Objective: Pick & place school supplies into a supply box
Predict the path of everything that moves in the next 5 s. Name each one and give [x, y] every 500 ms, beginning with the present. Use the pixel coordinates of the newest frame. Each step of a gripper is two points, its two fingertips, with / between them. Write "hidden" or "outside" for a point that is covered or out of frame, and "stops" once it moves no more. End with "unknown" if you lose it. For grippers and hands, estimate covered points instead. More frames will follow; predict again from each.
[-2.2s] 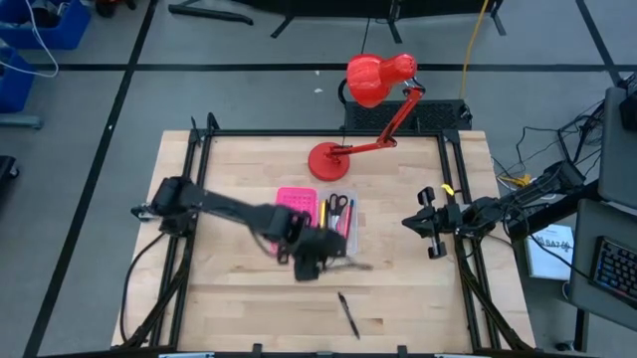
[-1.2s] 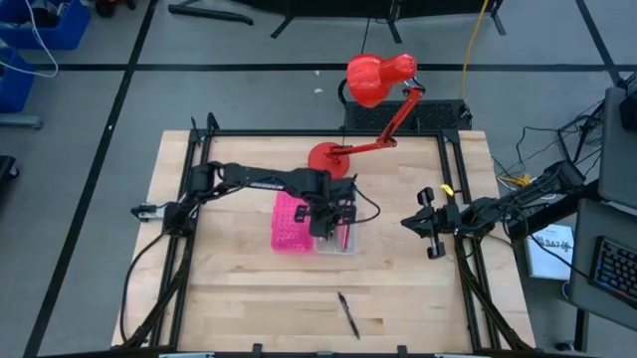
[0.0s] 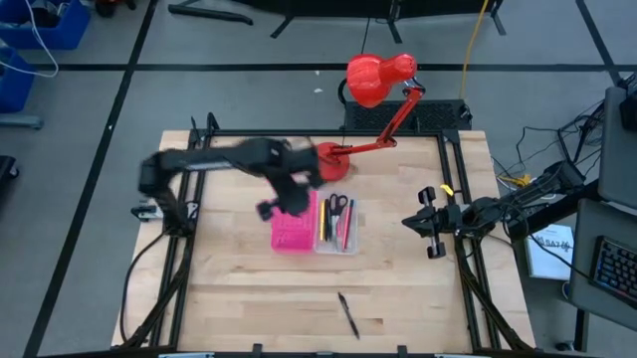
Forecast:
robot's left gripper: [306, 214]/[301, 217] [267, 220]/[267, 221] [260, 205]/[260, 206] [256, 215]/[256, 215] stops
robot's right gripper: [401, 222]/[401, 222] [402, 221]/[402, 221] [403, 220]/[403, 220] [402, 220]/[402, 220] [395, 209]/[395, 209] [358, 242]/[358, 242] [348, 308]/[348, 308] [346, 330]/[354, 322] [351, 330]/[359, 322] [372, 306]/[378, 299] [384, 304]/[388, 297]

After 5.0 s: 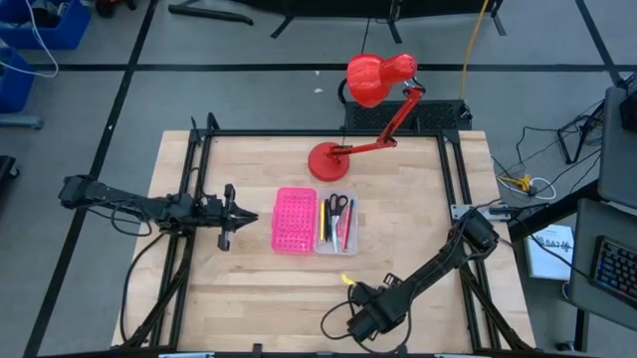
black pen: [354, 313] [357, 308] [335, 230] [333, 224] stops
robot's left gripper: [259, 216]/[258, 219] [259, 216]/[258, 219] [259, 216]/[258, 219] [258, 215]/[258, 218] [258, 215]/[258, 218] [258, 213]/[257, 216] [256, 214]/[256, 214] [254, 222]/[254, 222] [245, 219]/[245, 219] [244, 225]/[244, 225] [249, 226]/[249, 226]
robot's right gripper: [384, 304]/[388, 297] [378, 305]/[379, 304] [338, 253]/[340, 252] [325, 224]/[326, 223] [325, 223]/[331, 222] [327, 212]/[330, 207] [383, 191]/[383, 191] [398, 202]/[398, 202] [406, 206]/[406, 206] [404, 209]/[404, 209] [400, 213]/[400, 213]

